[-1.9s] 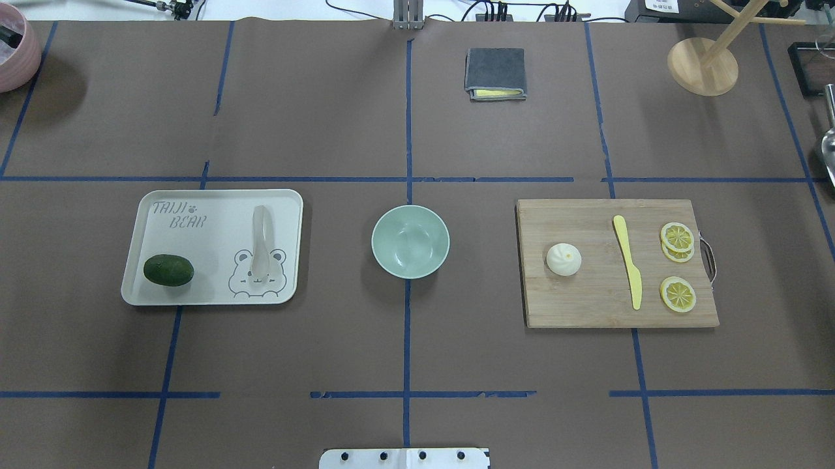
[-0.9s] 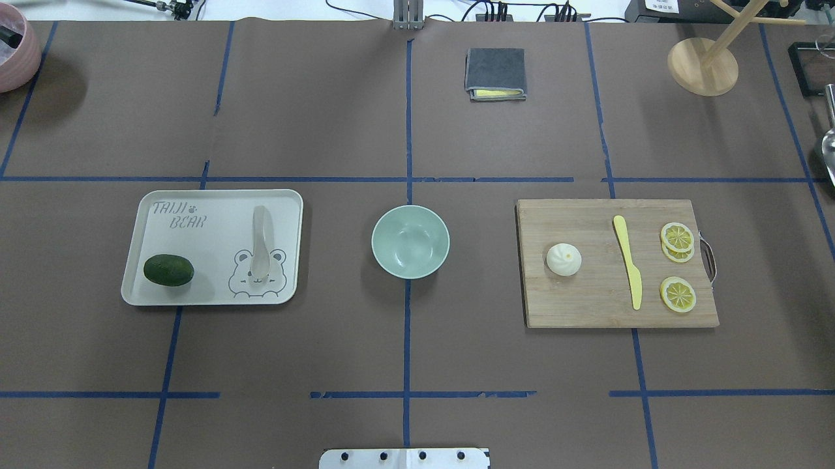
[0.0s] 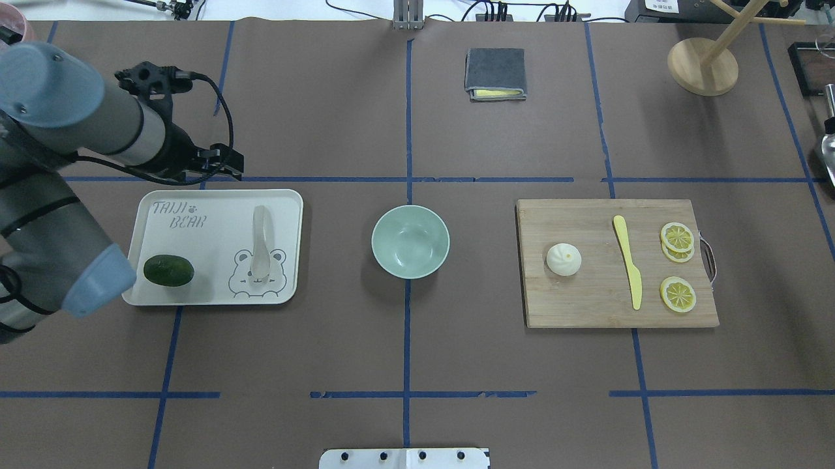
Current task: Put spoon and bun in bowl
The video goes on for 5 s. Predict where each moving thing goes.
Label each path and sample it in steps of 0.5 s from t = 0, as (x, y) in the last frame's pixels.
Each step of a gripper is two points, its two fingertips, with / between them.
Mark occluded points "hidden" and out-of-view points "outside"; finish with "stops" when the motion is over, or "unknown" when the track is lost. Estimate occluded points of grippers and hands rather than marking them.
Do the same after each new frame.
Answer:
white soup spoon: (261, 245) (261, 245) (261, 245) (261, 245) (260, 244) (256, 239) (274, 225) (323, 205) (352, 195) (374, 198) (387, 203)
robot's left gripper: (186, 178)/(238, 177) (227, 209)/(274, 207) (236, 220)/(279, 218) (244, 229)/(278, 228) (257, 230)/(268, 229) (255, 226)/(263, 225) (265, 206)/(274, 204) (321, 180)/(330, 177) (341, 174)/(350, 169) (363, 177)/(371, 173) (375, 186)/(383, 182)
robot's right gripper: (829, 129)/outside (772, 126)/(823, 137) (738, 126)/(789, 137) (729, 124)/(779, 136) (727, 125)/(778, 136) (719, 129)/(770, 139) (638, 155)/(690, 164) (567, 205)/(617, 210) (545, 245)/(594, 246) (546, 256)/(595, 256) (549, 260)/(590, 260)

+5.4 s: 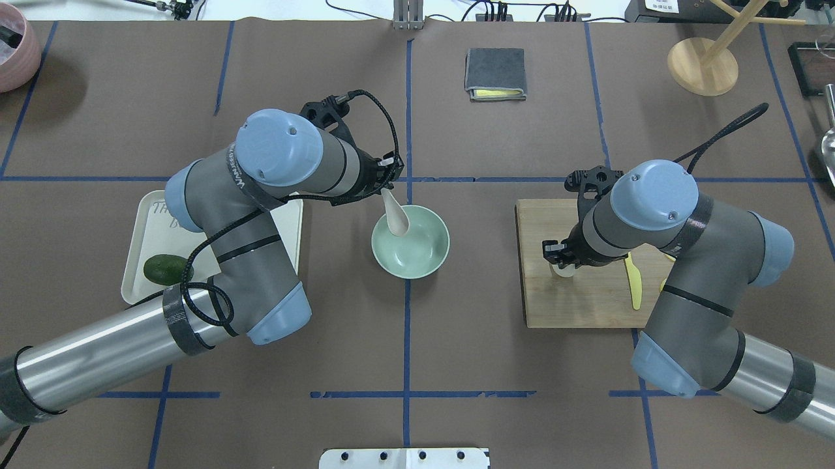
white soup spoon: (393, 207) (407, 221) (411, 226) (414, 231) stops
white steamed bun: (564, 261) (561, 256) (557, 245) (540, 235) (476, 227) (448, 237) (421, 248) (398, 257) stops
robot's left gripper: (382, 189)/(389, 185) (395, 201)/(403, 197) (395, 201)/(409, 194) (357, 188)/(401, 166) (277, 161)/(330, 153) (186, 123)/(243, 129) (133, 103)/(192, 116) (77, 78)/(139, 97) outside/(22, 82) outside outside
robot's right gripper: (559, 263)/(577, 263) (560, 258)/(567, 259) (563, 249)/(569, 249) (542, 240)/(546, 240) (477, 228)/(482, 228) (412, 232)/(416, 232) (387, 229)/(405, 231) (370, 226)/(421, 232) (381, 224)/(434, 230) (493, 172)/(550, 173) (679, 129)/(735, 127)

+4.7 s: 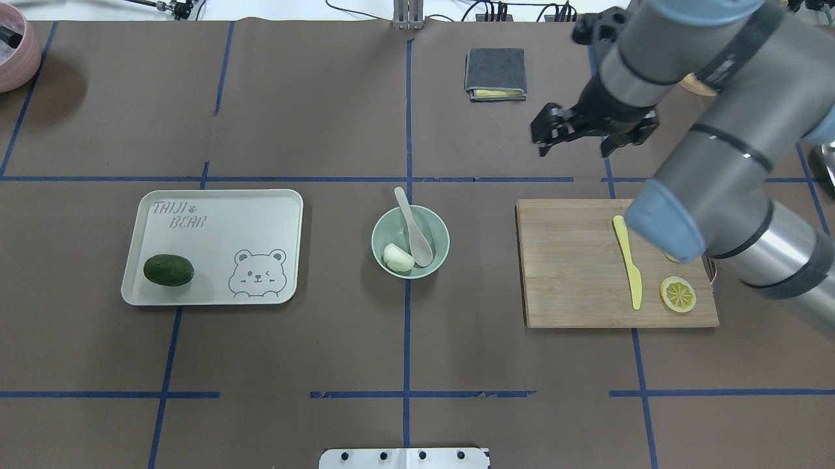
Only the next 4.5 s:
robot's right gripper: (550, 151)/(607, 151) (737, 129)/(791, 125) outside outside outside stops

